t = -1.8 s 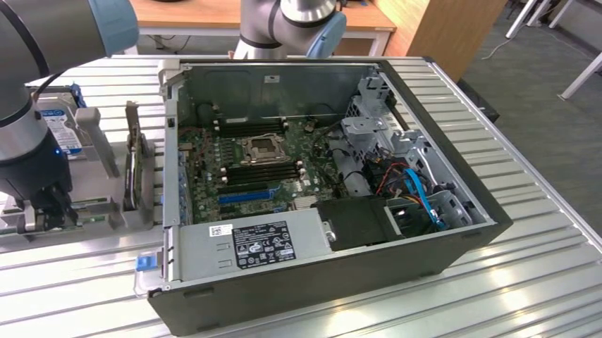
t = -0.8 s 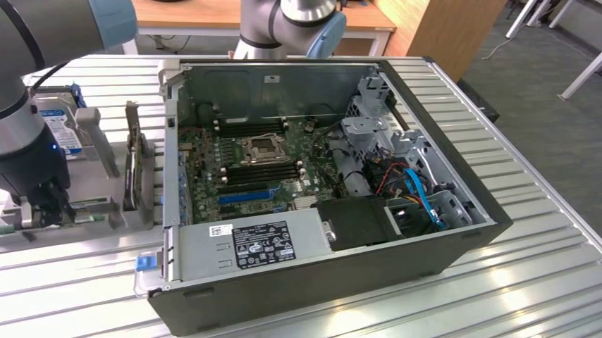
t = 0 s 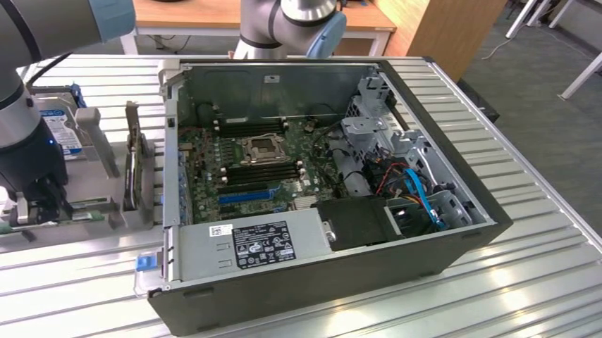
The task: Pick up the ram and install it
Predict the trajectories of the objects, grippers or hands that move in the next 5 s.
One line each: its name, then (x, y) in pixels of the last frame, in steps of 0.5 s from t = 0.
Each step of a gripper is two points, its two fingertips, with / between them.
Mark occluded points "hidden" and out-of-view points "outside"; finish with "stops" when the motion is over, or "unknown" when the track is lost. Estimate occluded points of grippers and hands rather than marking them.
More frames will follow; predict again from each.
green RAM stick: (49, 221) (46, 218) (44, 215) (41, 211) (36, 206) (32, 201) (28, 195) (24, 190) (20, 184) (16, 178) (11, 172)
black robot gripper: (51, 220)/(53, 216) (48, 216)/(50, 213) (45, 213)/(47, 209) (43, 209)/(45, 206) (41, 204)/(43, 200) (40, 199)/(41, 195) (38, 194)/(40, 190) (34, 188)/(36, 184) (29, 182)/(31, 178) (24, 176)/(26, 172) (20, 169)/(22, 166)

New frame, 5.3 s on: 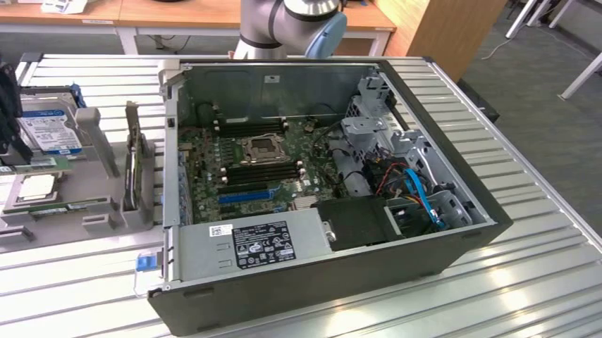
green RAM stick: (8, 168) (4, 160) (1, 153) (0, 147) (0, 142) (0, 138) (1, 137) (3, 137) (4, 137) (5, 137) (15, 136)
black robot gripper: (17, 165)/(19, 161) (12, 157)/(14, 153) (8, 150)/(9, 147) (4, 145)/(6, 141) (1, 140)/(3, 136) (0, 135)/(1, 131) (3, 134)/(4, 130) (6, 133)/(8, 130) (10, 133)/(11, 129) (13, 132)/(15, 129) (25, 132)/(27, 128)

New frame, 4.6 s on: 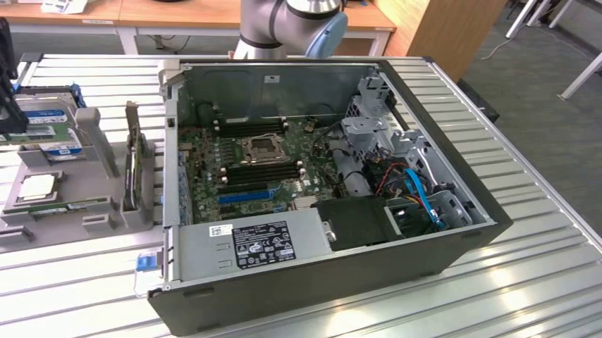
green RAM stick: (6, 137) (17, 136) (29, 135) (41, 134) (55, 132) (69, 131) (83, 130) (97, 129) (111, 128) (124, 127) (137, 127)
black robot gripper: (14, 132)/(16, 129) (27, 132)/(29, 128) (41, 131)/(42, 127) (54, 131)/(56, 127) (69, 130)/(71, 126) (85, 129)/(87, 125) (101, 128)/(102, 124) (116, 127)/(118, 123) (131, 126)/(133, 123) (144, 126)/(146, 122) (157, 125)/(159, 121)

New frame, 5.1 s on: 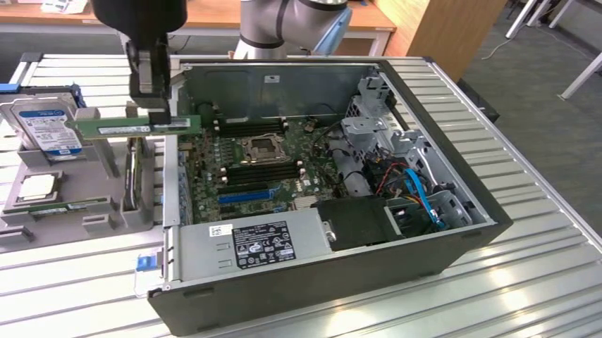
green RAM stick: (139, 127) (152, 126) (166, 125) (179, 124) (192, 123) (205, 122) (218, 122) (231, 121) (244, 120) (256, 119) (266, 119)
black robot gripper: (160, 125)/(162, 121) (173, 124)/(175, 120) (187, 123)/(188, 119) (200, 122)/(201, 118) (214, 121)/(215, 118) (227, 121)/(227, 117) (239, 120)/(240, 116) (252, 119)/(252, 115) (265, 118)/(265, 115) (277, 117)/(277, 114) (287, 117)/(287, 113)

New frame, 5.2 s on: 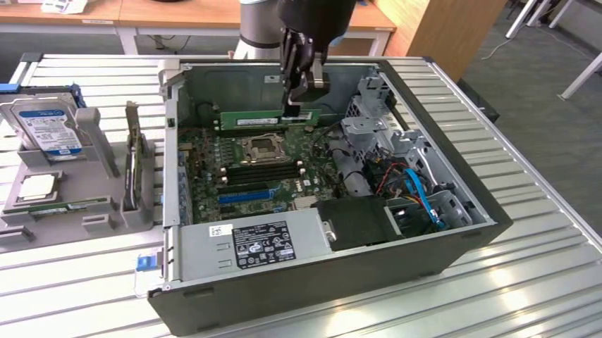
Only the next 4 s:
green RAM stick: (270, 119) (271, 119) (270, 117) (269, 113) (267, 110) (266, 102) (270, 100) stops
black robot gripper: (292, 116)/(291, 113) (292, 116)/(291, 113) (292, 115)/(291, 111) (289, 111)/(289, 107) (288, 108)/(287, 104) (285, 100)/(284, 97) (289, 99)/(288, 95) stops

